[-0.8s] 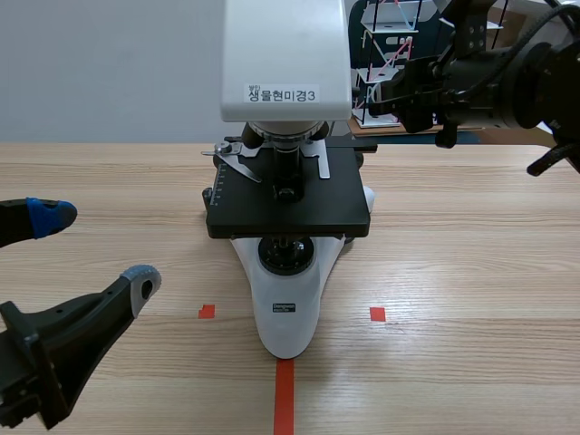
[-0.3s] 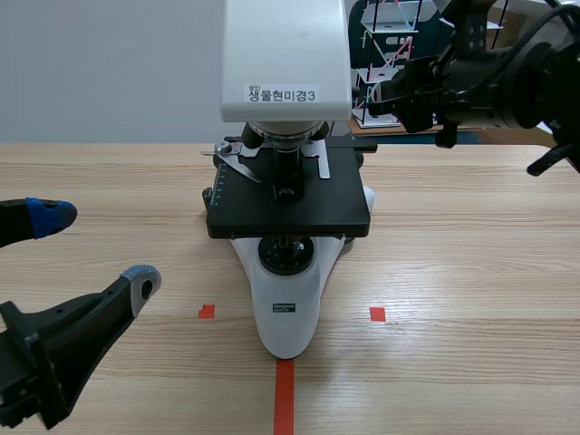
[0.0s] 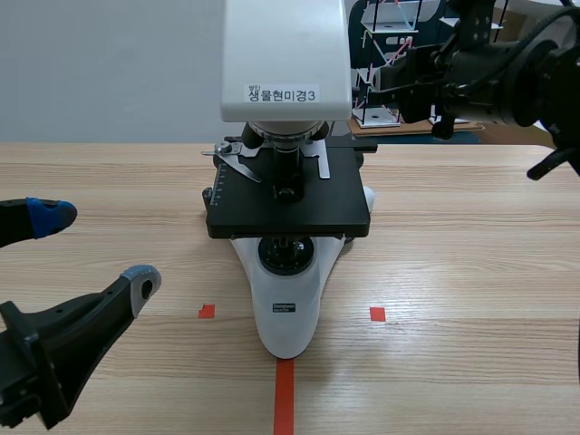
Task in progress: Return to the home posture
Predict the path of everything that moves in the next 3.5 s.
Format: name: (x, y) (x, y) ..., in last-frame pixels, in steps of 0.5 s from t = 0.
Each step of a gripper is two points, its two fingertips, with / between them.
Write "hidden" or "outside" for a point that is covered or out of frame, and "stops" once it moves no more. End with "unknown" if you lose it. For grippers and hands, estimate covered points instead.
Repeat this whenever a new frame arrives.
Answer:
right gripper: (382, 75)/(373, 80) (379, 87)/(363, 92) (457, 179)/(368, 233) (463, 197)/(375, 262) stops

